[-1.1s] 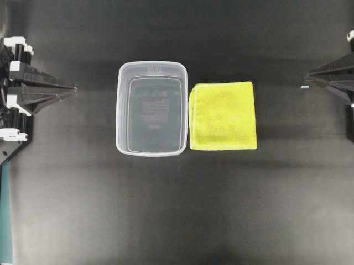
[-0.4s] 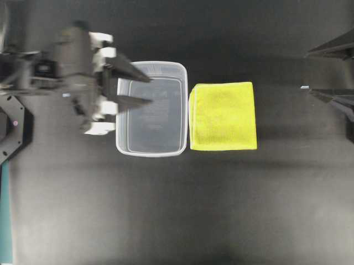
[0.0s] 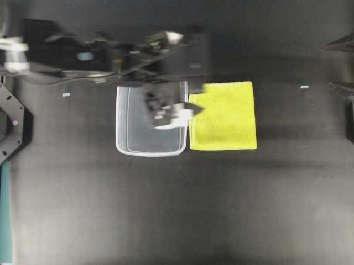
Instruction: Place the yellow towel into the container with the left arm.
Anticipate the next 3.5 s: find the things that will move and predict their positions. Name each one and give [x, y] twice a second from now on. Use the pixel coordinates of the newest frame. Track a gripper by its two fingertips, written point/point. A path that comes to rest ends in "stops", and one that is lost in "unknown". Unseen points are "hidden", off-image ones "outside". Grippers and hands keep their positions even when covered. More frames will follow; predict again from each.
yellow towel: [223, 116] [223, 116] [223, 117] [219, 112] [180, 107] [156, 110] [156, 113] [155, 117]
robot's left gripper: [202, 68]/[205, 110] [230, 85]/[229, 121] [227, 100]/[226, 126] [233, 106]/[232, 112] [164, 95]/[163, 101] [155, 95]/[154, 101] [154, 86]/[151, 114] [141, 80]/[138, 123]
robot's right gripper: [339, 86]/[334, 39] [348, 85]/[342, 37] [351, 86]/[346, 38] outside/[349, 38] outside/[349, 38] outside/[349, 38] outside/[351, 37] outside

